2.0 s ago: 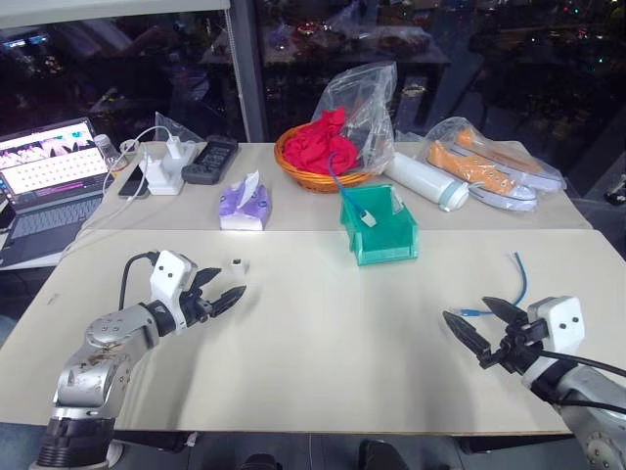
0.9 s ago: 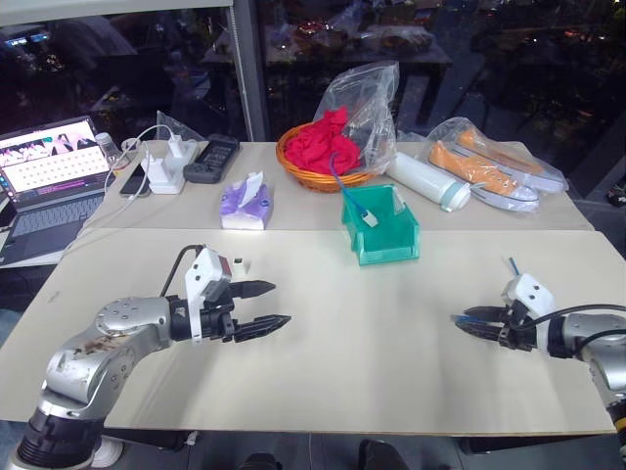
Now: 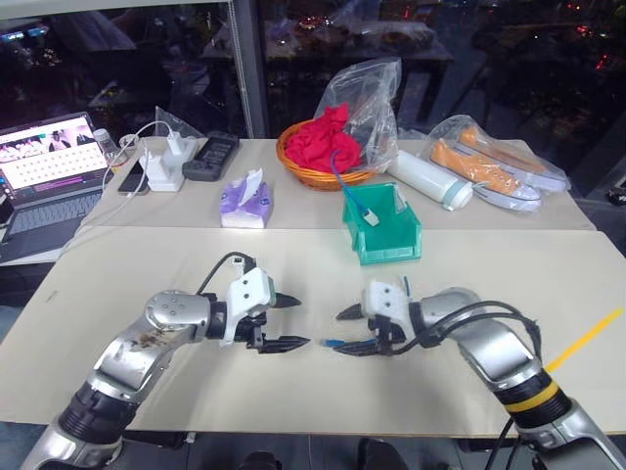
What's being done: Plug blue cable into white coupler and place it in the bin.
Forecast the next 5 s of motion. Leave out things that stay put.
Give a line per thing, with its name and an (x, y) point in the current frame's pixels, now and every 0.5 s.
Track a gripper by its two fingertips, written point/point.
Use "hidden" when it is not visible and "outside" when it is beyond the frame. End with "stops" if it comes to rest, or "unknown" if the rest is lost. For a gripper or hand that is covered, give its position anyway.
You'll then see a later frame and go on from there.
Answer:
blue ethernet cable: (384, 331) (384, 331) (384, 325) (413, 311) (442, 297) (443, 298) (441, 294) (436, 282) (430, 272) (433, 272) (416, 276)
small white coupler: (239, 265) (239, 265) (239, 265) (239, 265) (239, 265) (239, 265) (239, 265) (239, 265) (239, 265) (267, 270) (352, 320)
left gripper: (302, 303)/(311, 340) (318, 324)/(325, 360) (326, 338)/(327, 345) (355, 326)/(357, 333) (384, 313)/(387, 322) (385, 313)/(389, 322) (354, 317)/(362, 344) (240, 291)/(274, 297) (231, 263)/(261, 265) (264, 266)/(273, 269) (352, 314)/(359, 329)
right gripper: (335, 317)/(332, 349) (365, 280)/(345, 318) (388, 266)/(359, 300) (388, 279)/(376, 305) (387, 292)/(392, 310) (391, 300)/(394, 310) (394, 302)/(396, 310) (389, 291)/(391, 300) (382, 288)/(384, 297) (383, 289)/(386, 298) (375, 301)/(378, 310)

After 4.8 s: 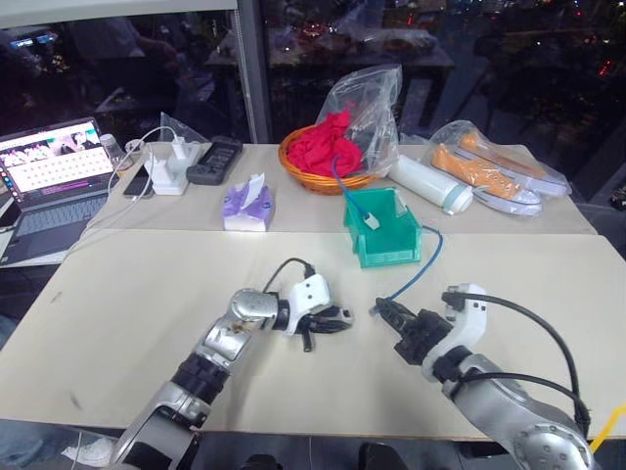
blue ethernet cable: (418, 273) (413, 280) (414, 283) (414, 283) (414, 285) (414, 287) (408, 282) (396, 284) (384, 287) (379, 289) (388, 248)
small white coupler: (344, 315) (363, 326) (365, 324) (366, 323) (365, 324) (365, 324) (364, 324) (358, 329) (352, 333) (347, 336) (359, 304)
left gripper: (345, 310)/(352, 324) (361, 319)/(370, 337) (362, 318)/(372, 336) (363, 318)/(373, 335) (362, 317)/(373, 335) (362, 317)/(373, 335) (361, 317)/(373, 334) (355, 322)/(366, 338) (350, 326)/(360, 343) (345, 330)/(356, 347) (342, 326)/(358, 357)
right gripper: (376, 299)/(379, 307) (374, 305)/(377, 314) (376, 305)/(378, 314) (373, 303)/(376, 312) (373, 303)/(376, 312) (373, 305)/(376, 314) (372, 306)/(375, 315) (363, 312)/(365, 321) (355, 318)/(356, 327) (350, 321)/(352, 330) (360, 279)/(361, 288)

